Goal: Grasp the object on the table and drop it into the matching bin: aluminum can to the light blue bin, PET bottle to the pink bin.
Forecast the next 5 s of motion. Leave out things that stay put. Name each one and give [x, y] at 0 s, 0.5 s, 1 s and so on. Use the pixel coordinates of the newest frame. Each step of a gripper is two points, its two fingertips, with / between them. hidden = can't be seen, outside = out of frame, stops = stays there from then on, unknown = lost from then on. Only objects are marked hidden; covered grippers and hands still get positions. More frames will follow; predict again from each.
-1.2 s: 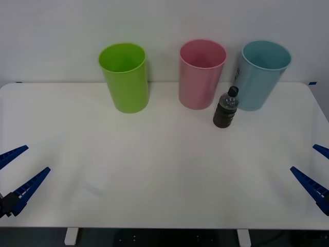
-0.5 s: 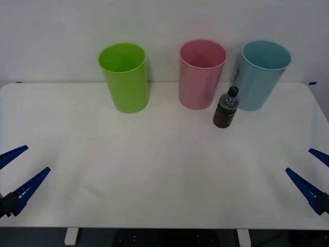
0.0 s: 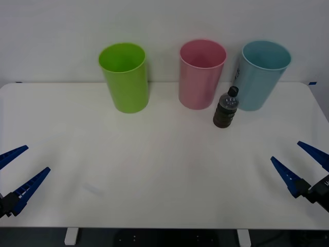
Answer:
PET bottle of dark drink: [226, 109] [226, 109] [226, 109] [226, 109] [226, 109] [226, 109] [226, 109] [225, 109] [232, 107] [245, 103] [258, 100]
robot's right gripper: [275, 158]/[299, 144] [262, 146]/[288, 134] [248, 137]/[272, 125] [234, 130]/[258, 120] [221, 122]/[245, 113] [213, 114]/[236, 105] [212, 113]/[233, 105] [219, 108]/[223, 107] [225, 111]/[229, 110] [235, 116]/[239, 114] [248, 105]/[252, 103]

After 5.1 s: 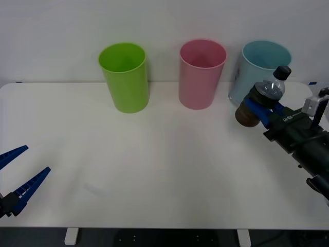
PET bottle of dark drink: [262, 99] [267, 68] [260, 41] [234, 23] [212, 18] [207, 18] [199, 67] [200, 77] stops
robot's right gripper: [252, 97]/[256, 96] [259, 66]/[263, 64] [251, 38]/[255, 37] [224, 24]/[228, 22] [204, 20]/[208, 18] [196, 23]/[207, 18] [192, 25]/[216, 15] [208, 35]/[233, 23] [230, 67]/[256, 51] [246, 96]/[271, 76] [253, 131]/[277, 105]

